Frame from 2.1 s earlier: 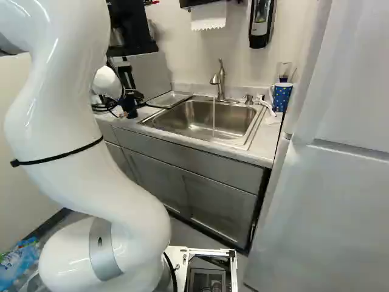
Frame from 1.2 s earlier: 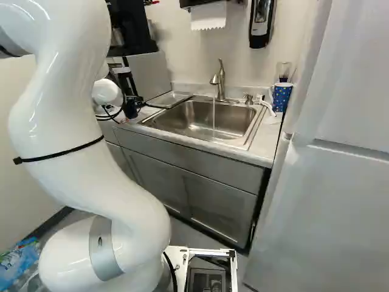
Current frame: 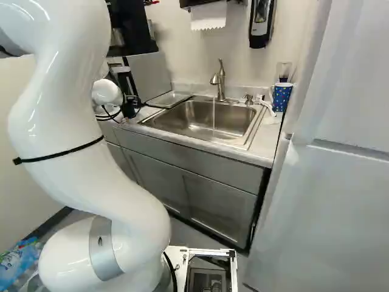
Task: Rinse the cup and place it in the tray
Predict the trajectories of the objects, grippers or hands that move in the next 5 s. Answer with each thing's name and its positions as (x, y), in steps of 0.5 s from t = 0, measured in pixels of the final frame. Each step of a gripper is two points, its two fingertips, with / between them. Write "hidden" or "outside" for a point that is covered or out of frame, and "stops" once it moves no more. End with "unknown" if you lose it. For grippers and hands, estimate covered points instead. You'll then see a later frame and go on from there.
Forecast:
dark blue cup: (128, 105) (128, 101) (134, 97) (139, 93) (146, 85) (156, 81) (164, 78) (173, 76) (183, 78) (186, 81) (189, 86)
black robot gripper: (123, 100)/(136, 103) (123, 96)/(136, 99) (128, 92)/(142, 95) (134, 88)/(147, 91) (141, 80)/(155, 83) (150, 76)/(164, 79) (158, 74)/(173, 76) (167, 71)/(182, 74) (176, 74)/(191, 76) (180, 77)/(195, 79) (183, 82)/(198, 84)

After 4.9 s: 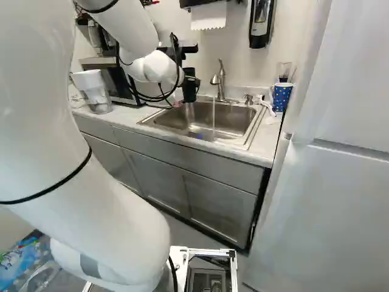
dark blue cup: (188, 85) (192, 90) (196, 94) (200, 98) (201, 104) (205, 108) (210, 108) stops
black robot gripper: (182, 81)/(197, 83) (186, 86)/(201, 89) (190, 91)/(205, 93) (194, 95)/(208, 97) (195, 101)/(210, 103) (199, 105)/(213, 107) (204, 105)/(217, 108) stops

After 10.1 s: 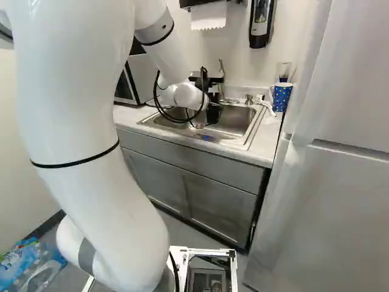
dark blue cup: (212, 108) (208, 108) (204, 108) (197, 107) (188, 102) (181, 95) (180, 90) (178, 86) (175, 81) stops
black robot gripper: (206, 105)/(220, 108) (202, 105)/(216, 107) (197, 105)/(211, 107) (191, 104)/(205, 106) (182, 99)/(197, 101) (175, 92)/(190, 94) (173, 86)/(188, 88) (171, 81)/(186, 84) (169, 77)/(183, 79) stops

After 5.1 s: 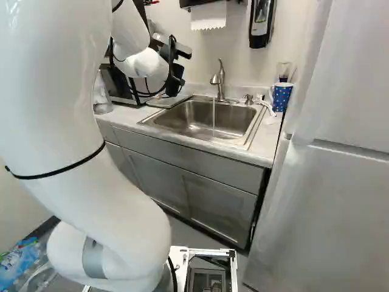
black robot gripper: (169, 75)/(182, 82) (170, 74)/(181, 85) (172, 72)/(180, 86) (174, 71)/(178, 87) (176, 71)/(176, 86) (179, 71)/(174, 86) (181, 72)/(172, 85) stops

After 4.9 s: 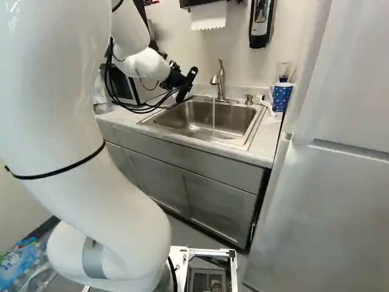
black robot gripper: (182, 73)/(171, 84) (182, 73)/(171, 84) (180, 72)/(173, 85) (178, 71)/(175, 86) (175, 71)/(177, 87) (173, 72)/(179, 86) (171, 73)/(181, 85) (170, 74)/(182, 83) (169, 75)/(183, 81) stops

